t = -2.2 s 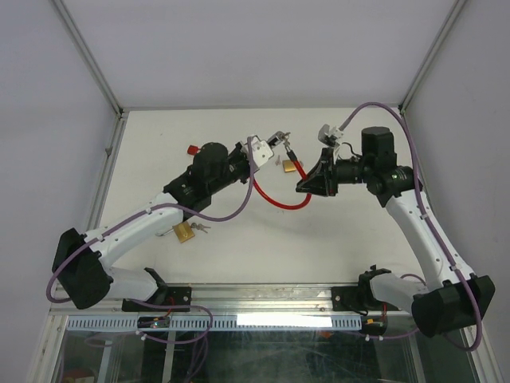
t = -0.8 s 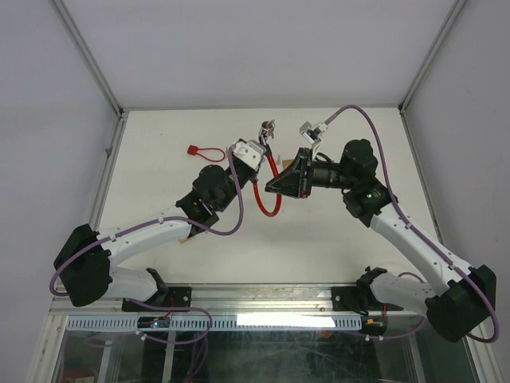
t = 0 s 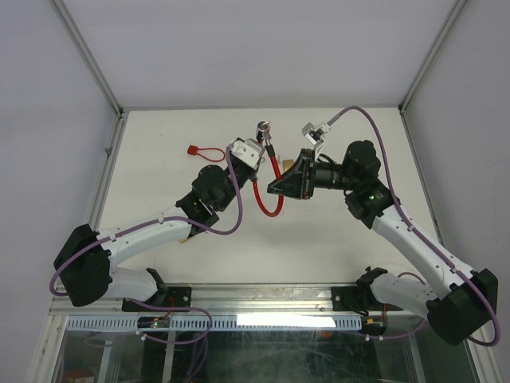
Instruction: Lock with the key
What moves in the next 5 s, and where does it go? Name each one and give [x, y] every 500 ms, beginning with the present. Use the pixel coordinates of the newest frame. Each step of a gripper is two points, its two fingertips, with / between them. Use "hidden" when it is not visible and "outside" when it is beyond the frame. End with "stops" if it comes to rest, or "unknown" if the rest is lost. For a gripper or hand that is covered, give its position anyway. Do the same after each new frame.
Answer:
silver cable lock keys: [265, 128] [265, 128] [266, 127] [267, 127] [271, 128] [273, 125] [282, 119] [289, 120] [292, 122] [289, 122] [289, 124]
robot's left gripper: [262, 144]/[266, 146] [263, 144]/[266, 146] [263, 144]/[267, 146] [265, 145]/[268, 147] [267, 146]/[270, 148] [265, 145]/[268, 147] [261, 142]/[265, 145] [256, 140]/[259, 143] [252, 140]/[255, 143] [253, 144]/[255, 147] [253, 146]/[255, 150]
robot's right gripper: [268, 187]/[268, 185] [266, 190]/[266, 188] [266, 188]/[267, 187] [266, 190]/[266, 188] [266, 189]/[267, 188] [268, 185]/[268, 184] [271, 180]/[272, 179] [275, 183]/[276, 182] [282, 185]/[283, 183] [287, 184]/[288, 182] [295, 182]/[295, 180]

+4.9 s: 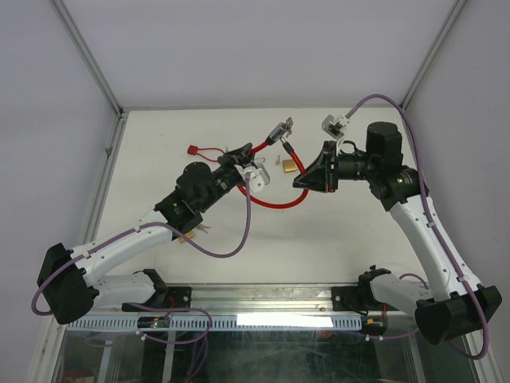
red cable lock: [273, 169] [275, 169] [276, 170] [276, 174] [277, 181] [279, 187] [281, 191] stops
silver cable lock keys: [288, 124] [291, 126] [294, 129] [301, 139] [306, 155] [311, 170] [314, 174] stops
robot's left gripper: [252, 146]/[254, 149] [256, 151]/[257, 155] [257, 154]/[258, 157] [261, 160]/[262, 163] [262, 171]/[263, 174] [267, 175]/[268, 177] [269, 178]/[270, 180] stops
robot's right gripper: [294, 182]/[294, 180] [298, 181]/[299, 179] [300, 175]/[301, 173] [295, 184]/[295, 182] [293, 186]/[294, 184] [295, 189]/[297, 187] [299, 190]/[301, 185] [302, 195]/[308, 182] [325, 200]/[329, 184] [340, 182]/[342, 162] [322, 181]/[320, 167]

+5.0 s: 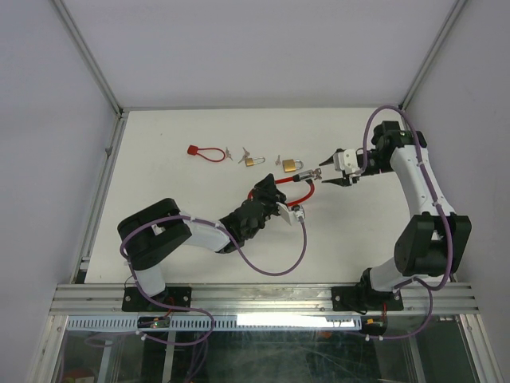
robot's right gripper: [322, 181]/[320, 166] [321, 175]/[318, 163] [318, 174]/[317, 168] [318, 173]/[317, 168] [317, 174]/[317, 170] [316, 185]/[316, 181] [317, 176]/[314, 166] [334, 172]/[331, 151] [320, 170]/[320, 160] [315, 174]/[316, 168] [315, 174]/[315, 174]

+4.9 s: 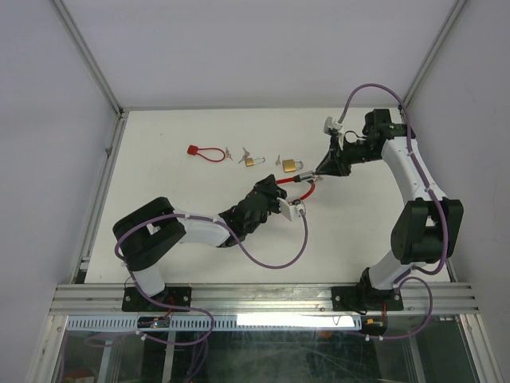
red cable lock: [284, 189] [284, 190] [283, 192] [282, 190] [282, 199] [276, 206] [271, 212] [274, 212] [278, 213] [280, 215] [282, 218]
silver cable lock keys: [319, 175] [320, 177] [323, 173] [325, 170] [324, 177] [321, 184] [318, 191] [321, 193] [323, 195] [325, 197] [327, 198]
robot's left gripper: [274, 178]/[274, 180] [274, 179]/[275, 182] [278, 177]/[278, 181] [279, 179]/[279, 182] [280, 187]/[280, 190] [271, 190]/[272, 194] [268, 189]/[269, 192] [274, 202]/[274, 205] [275, 197]/[276, 200] [279, 195]/[279, 199] [282, 204]/[282, 208]
robot's right gripper: [316, 173]/[316, 171] [317, 177]/[317, 177] [321, 173]/[321, 173] [323, 169]/[323, 169] [324, 174]/[324, 174] [319, 188]/[319, 188] [316, 192]/[316, 192] [319, 193]/[319, 193] [322, 190]/[322, 190] [325, 195]/[325, 195] [329, 192]/[329, 192]

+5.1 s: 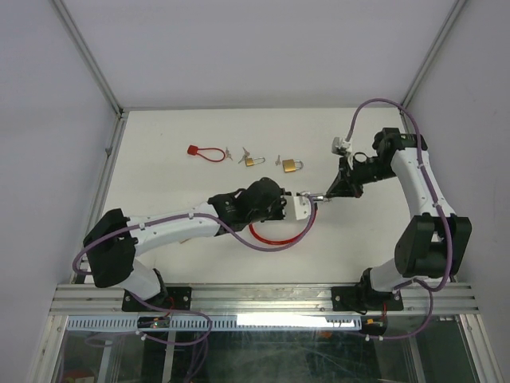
red cable lock: [283, 219] [283, 217] [284, 215] [279, 224] [275, 234] [275, 234] [275, 234] [277, 229] [279, 221] [279, 214] [278, 217]
silver cable lock keys: [328, 198] [328, 198] [328, 199] [325, 210] [321, 221] [323, 219] [324, 219] [325, 214] [329, 208] stops
robot's right gripper: [327, 195]/[327, 194] [332, 195]/[332, 195] [329, 195]/[329, 194] [332, 199]/[332, 182] [321, 220]/[320, 208] [321, 222]/[320, 211] [320, 221]/[320, 215] [322, 215]/[322, 215] [326, 207]/[326, 206] [322, 205]/[322, 205] [328, 206]/[328, 205]

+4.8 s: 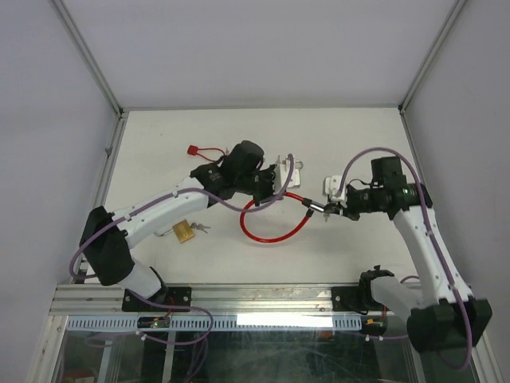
red cable lock: [277, 216] [280, 217] [282, 215] [265, 213] [289, 194] [316, 176] [334, 166] [337, 159] stops
silver cable lock keys: [328, 212] [330, 207] [333, 206] [339, 205] [350, 192] [361, 181] [359, 174] [351, 161] hidden hidden hidden
robot's left gripper: [283, 195]/[283, 198] [284, 209]/[284, 213] [285, 197]/[285, 200] [268, 194]/[269, 198] [281, 175]/[283, 177] [307, 164]/[309, 164] [326, 150]/[328, 149] [318, 149]/[326, 145] [308, 130]/[323, 131] [259, 168]/[276, 174] [205, 225]/[230, 219]
robot's right gripper: [324, 210]/[324, 209] [327, 204]/[327, 204] [329, 208]/[329, 208] [339, 205]/[339, 204] [344, 187]/[344, 187] [360, 182]/[360, 182] [369, 161]/[369, 161] [350, 150]/[352, 150] [350, 146]/[358, 144] [306, 175]/[310, 168] [305, 183]/[309, 177]

